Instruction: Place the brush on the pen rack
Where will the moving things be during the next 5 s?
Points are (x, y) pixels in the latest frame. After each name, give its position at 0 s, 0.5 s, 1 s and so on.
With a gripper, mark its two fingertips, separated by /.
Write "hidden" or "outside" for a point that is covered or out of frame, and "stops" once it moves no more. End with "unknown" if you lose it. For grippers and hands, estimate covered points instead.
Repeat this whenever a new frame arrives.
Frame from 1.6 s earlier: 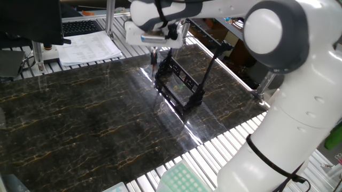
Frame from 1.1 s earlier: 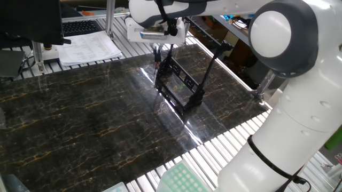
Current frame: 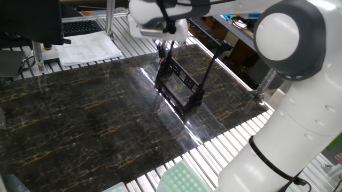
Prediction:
brown-handled calligraphy brush: (161, 57) (165, 54) (168, 51) (171, 50) (172, 50) (173, 50) (173, 50) (173, 50) (172, 51) stops
gripper: (162, 58)/(161, 58) (165, 52)/(165, 52) (169, 50)/(169, 50) (172, 49)/(172, 49) (174, 49)/(174, 49) (176, 48)/(175, 48) (175, 49)/(174, 49) (175, 49)/(175, 49) (174, 49)/(174, 49) (171, 50)/(170, 50) (171, 50)/(171, 50)

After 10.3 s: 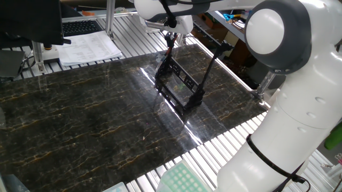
brown-handled calligraphy brush: (170, 49) (169, 49) (170, 49) (171, 49) (172, 50) (180, 53) stops
gripper: (171, 47)/(171, 47) (171, 47)/(170, 47) (172, 47)/(171, 47) (171, 47)/(171, 47) (171, 47)/(171, 47) (171, 47)/(171, 47) (178, 48)/(165, 45) (178, 49)/(159, 44) (173, 48)/(153, 45) (170, 48)/(149, 46) (170, 48)/(148, 46)

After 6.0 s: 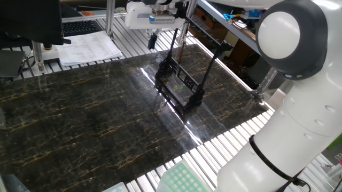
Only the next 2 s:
gripper: (167, 48)/(149, 46) (150, 50)/(150, 50) (145, 53)/(145, 53) (147, 50)/(147, 50) (147, 50)/(147, 50)

